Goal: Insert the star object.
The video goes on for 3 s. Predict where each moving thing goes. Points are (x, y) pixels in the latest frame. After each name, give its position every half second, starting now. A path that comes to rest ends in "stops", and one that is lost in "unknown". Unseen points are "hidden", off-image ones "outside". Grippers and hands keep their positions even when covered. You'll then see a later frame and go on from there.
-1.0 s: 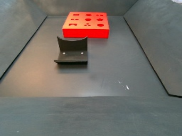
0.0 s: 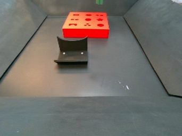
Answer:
green star peg: (100, 2) (100, 5) (100, 7) (100, 10) stops

